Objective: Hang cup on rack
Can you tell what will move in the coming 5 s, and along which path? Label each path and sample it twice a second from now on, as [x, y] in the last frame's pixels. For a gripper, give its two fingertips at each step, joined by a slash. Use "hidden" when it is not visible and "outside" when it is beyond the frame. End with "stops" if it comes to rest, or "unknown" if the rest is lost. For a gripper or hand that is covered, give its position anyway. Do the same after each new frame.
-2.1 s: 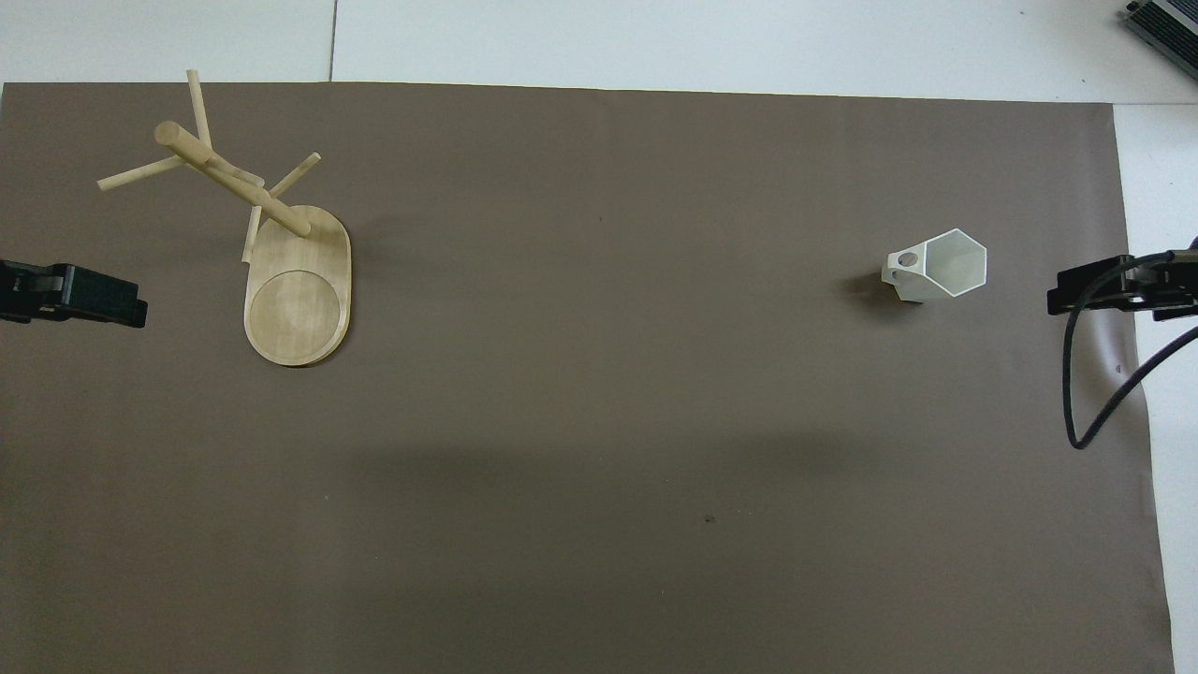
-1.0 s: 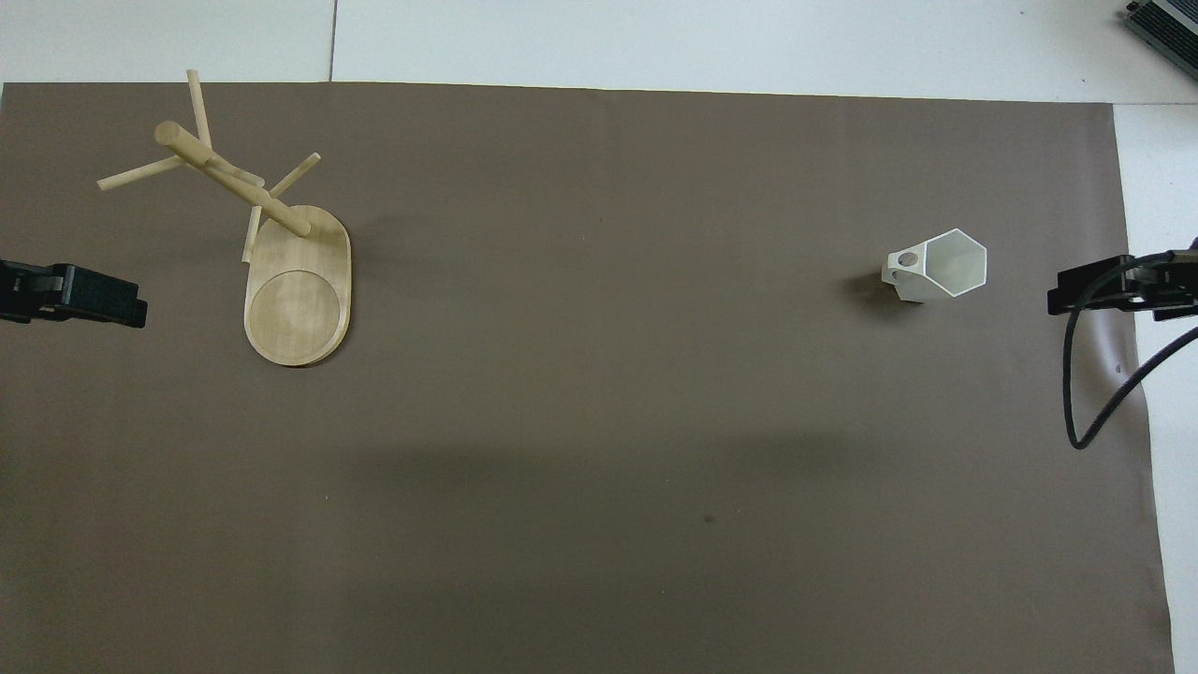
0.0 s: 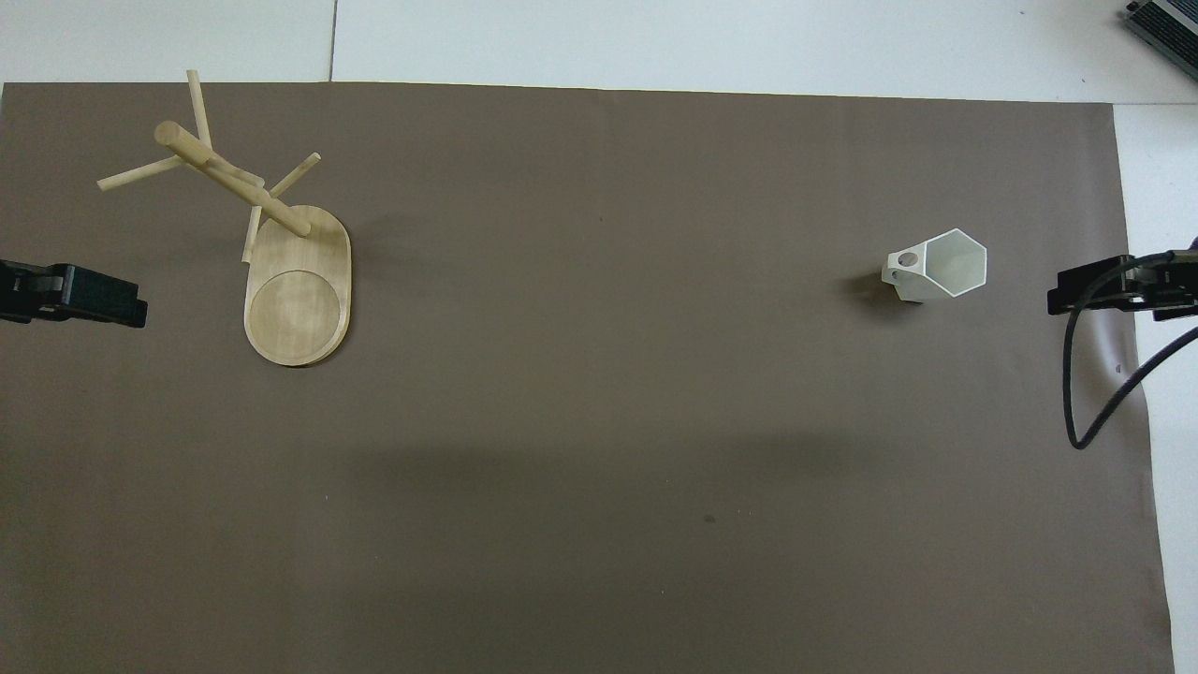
robot's right gripper: [1155, 308]/[1056, 302] [1150, 330]/[1053, 323] [1141, 356]/[1049, 346] [1135, 310]/[1045, 300] [1065, 256]/[985, 249] [1017, 248]/[944, 245] [1013, 241]/[941, 245] [1011, 246]/[940, 249] [1007, 261]/[939, 263] [1015, 262]/[949, 263] [1005, 262]/[953, 263]

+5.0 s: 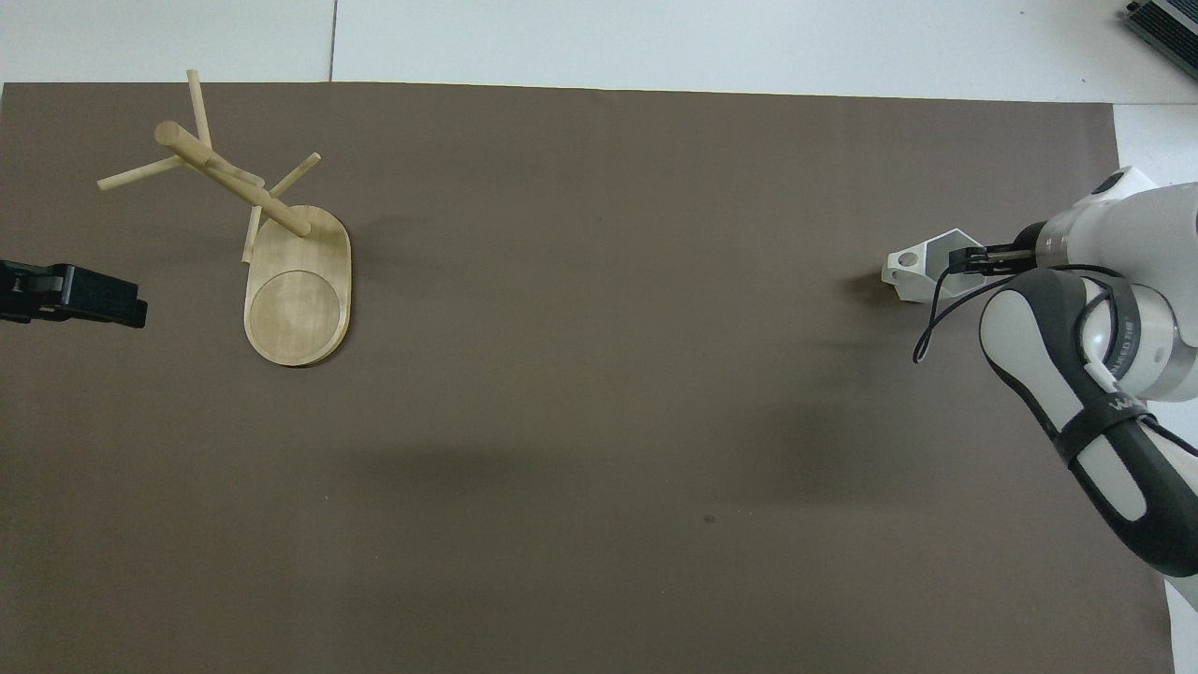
white faceted cup: [936, 266] [936, 266] [942, 267] [941, 267] [933, 271] [901, 280] [823, 301] [740, 317] [705, 268] [695, 240] [676, 236]
robot's left gripper: [131, 313]/[22, 310] [131, 313]/[22, 310] [131, 313]/[22, 310] [131, 313]/[22, 310] [131, 313]/[22, 310] [131, 313]/[22, 310] [131, 313]/[22, 310] [131, 313]/[22, 310] [136, 313]/[27, 309] [164, 342]/[57, 349] [254, 397]/[157, 439]
robot's right gripper: [1005, 262]/[953, 263] [986, 263]/[966, 263] [975, 261]/[972, 261] [975, 263]/[972, 263] [971, 265]/[968, 265] [940, 273]/[937, 273] [855, 297]/[852, 296] [773, 314]/[771, 314] [748, 266]/[746, 265] [742, 241]/[739, 240] [721, 238]/[718, 237]

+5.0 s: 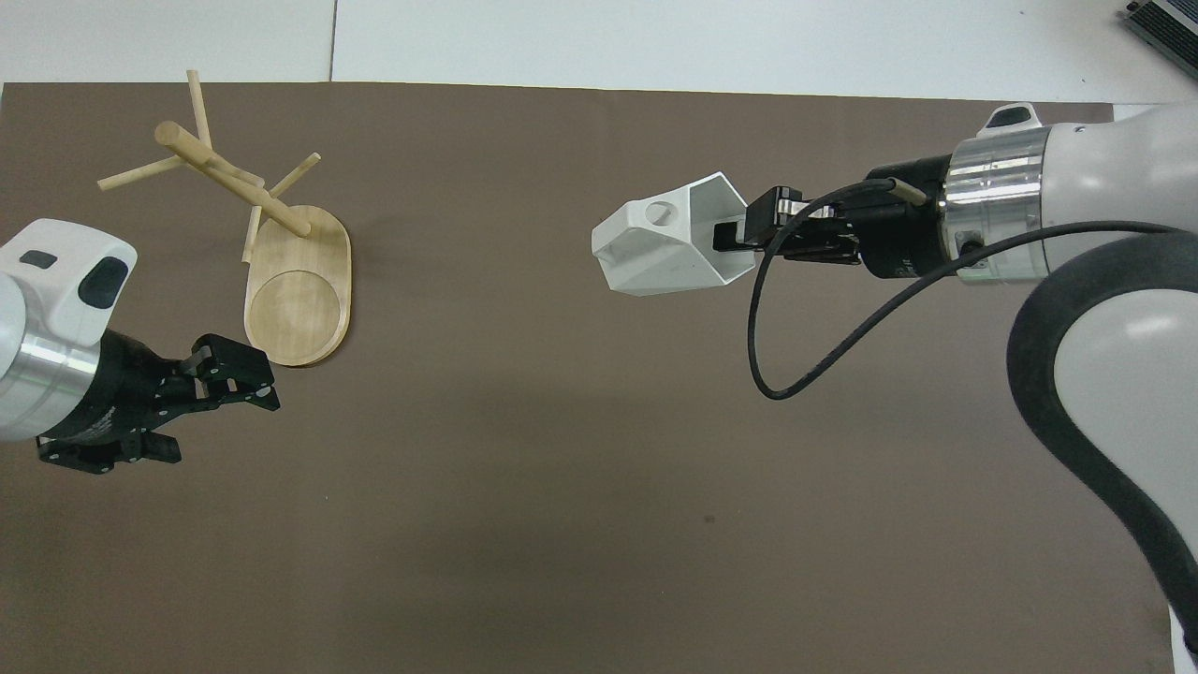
white faceted cup: [674, 236] [597, 225] [522, 228] [481, 235] [455, 247] [442, 255] [443, 255] [443, 254] [442, 254] [440, 263] [432, 270]
robot's left gripper: [264, 398]/[170, 445] [309, 344]/[275, 445] [326, 269]/[327, 373] [358, 236]/[363, 331] [405, 223]/[404, 319] [407, 212]/[408, 310] [423, 229]/[423, 299] [422, 228]/[422, 298] [422, 224]/[421, 295] [419, 231]/[417, 302] [411, 238]/[407, 307]
robot's right gripper: [720, 239]/[717, 238] [632, 225]/[629, 224] [579, 230]/[576, 229] [540, 239]/[537, 238] [504, 254]/[501, 253] [497, 260]/[494, 259] [498, 258]/[495, 257] [498, 258]/[495, 256] [517, 265]/[476, 250] [535, 271]/[468, 246] [541, 273]/[466, 244]

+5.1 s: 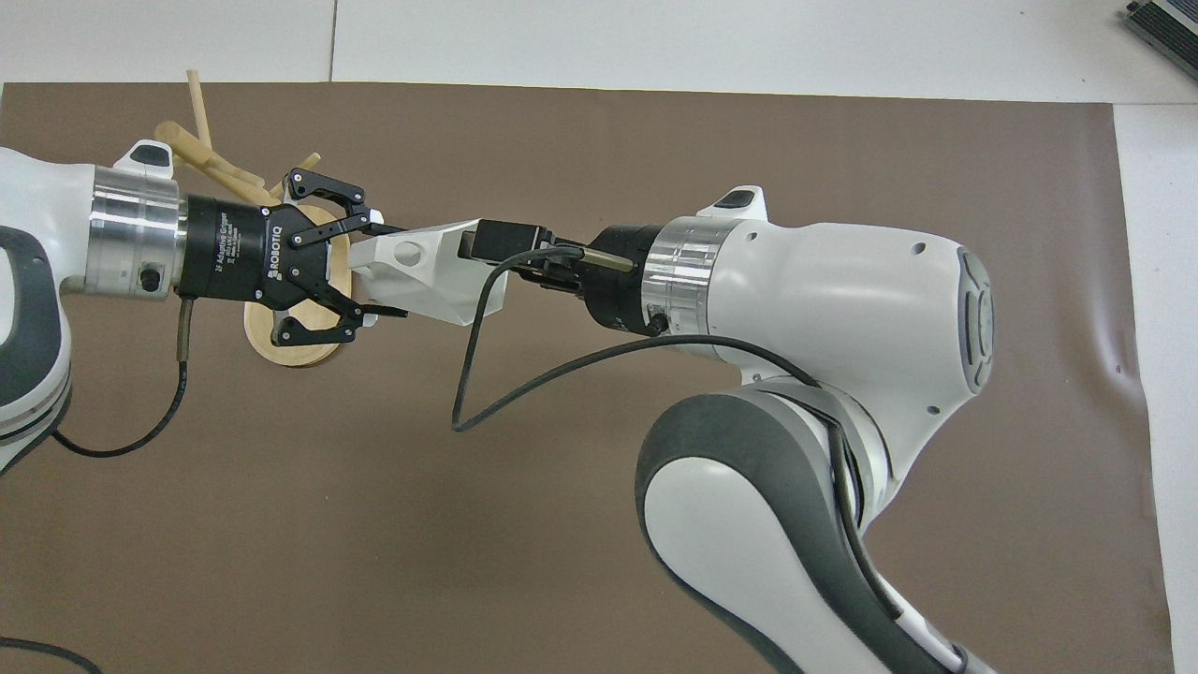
white faceted cup: [431, 271] [384, 254] [357, 226] [335, 206] [324, 204] [309, 196] [295, 191] [282, 187] [271, 182] stops
robot's left gripper: [405, 237]/[401, 306] [352, 241]/[356, 304] [325, 236]/[345, 285] [301, 225]/[332, 264] [291, 225]/[325, 260] [279, 220]/[315, 252] [266, 220]/[306, 247] [255, 219]/[297, 241] [246, 217]/[290, 236] [240, 214]/[286, 233] [193, 209]/[256, 235]
robot's right gripper: [541, 273]/[466, 245] [546, 270]/[471, 243] [614, 229]/[543, 200] [715, 188]/[648, 161] [825, 186]/[761, 167] [924, 199]/[853, 203] [995, 219]/[925, 243] [1049, 222]/[979, 252] [1104, 230]/[1029, 244] [1141, 237]/[1065, 231] [1161, 243]/[1081, 232]

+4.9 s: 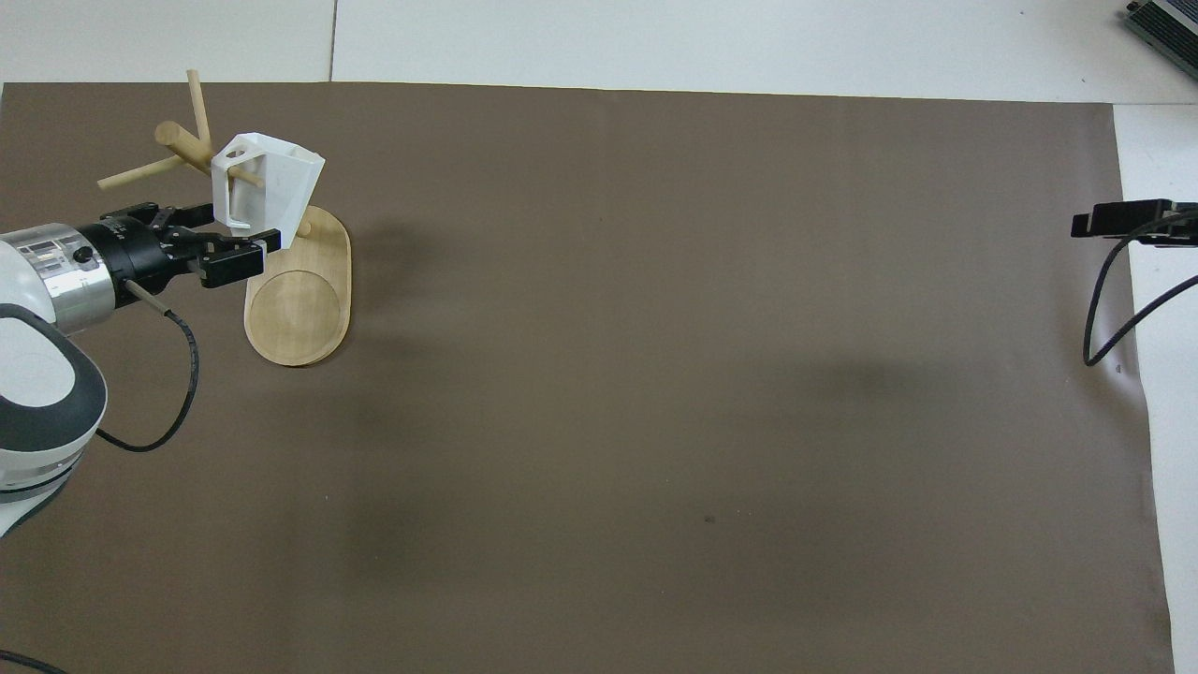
robot's left gripper: [207, 209]/[270, 233] [115, 204]/[183, 243] [70, 179]/[130, 253] [42, 156]/[51, 256] [67, 184]/[3, 256] [116, 257]/[15, 282] [134, 313]/[21, 313] [149, 293]/[40, 294] stops
robot's right gripper: [1158, 235]/[1079, 226] [1173, 269]/[1090, 254] [1185, 300]/[1096, 289] [1171, 293]/[1078, 285] [1156, 296]/[1059, 294] [1151, 328]/[1053, 327] [1154, 344]/[1057, 343] [1167, 296]/[1070, 292] [1158, 275]/[1063, 270] [1151, 277]/[1056, 274] [1143, 277]/[1048, 274]

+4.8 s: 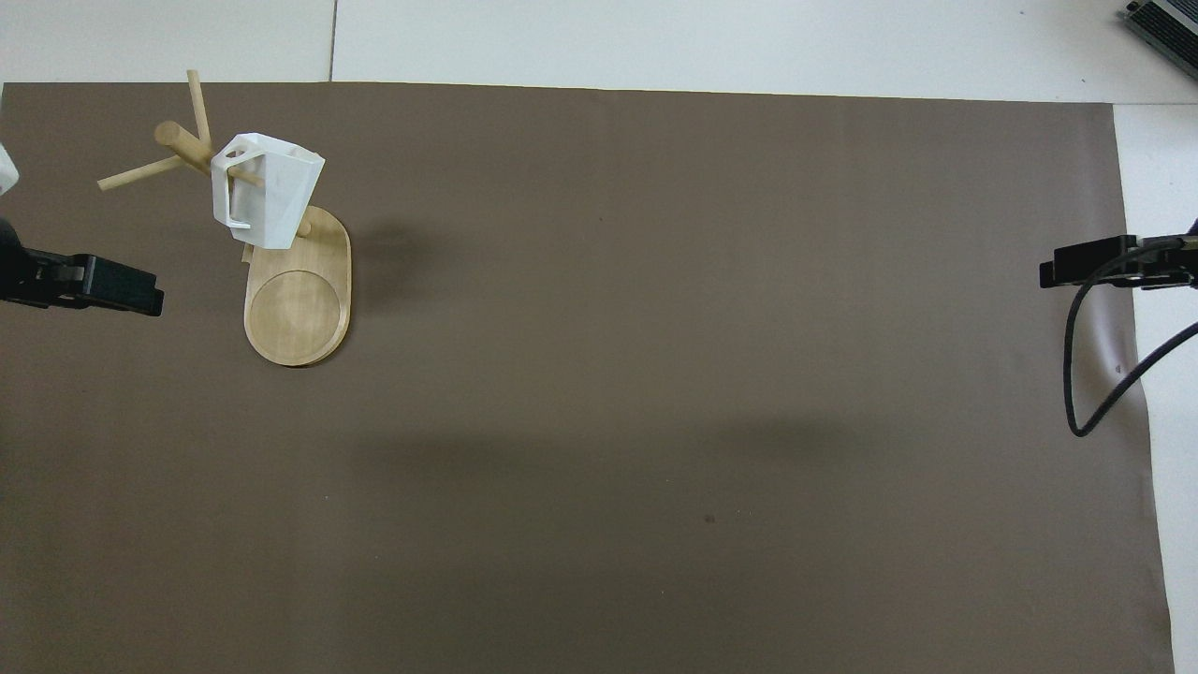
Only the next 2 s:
robot's right gripper: [1143, 277]/[1047, 274] [1166, 279]/[1071, 274] [1181, 283]/[1086, 275] [1174, 285]/[1078, 279] [1178, 300]/[1078, 296]

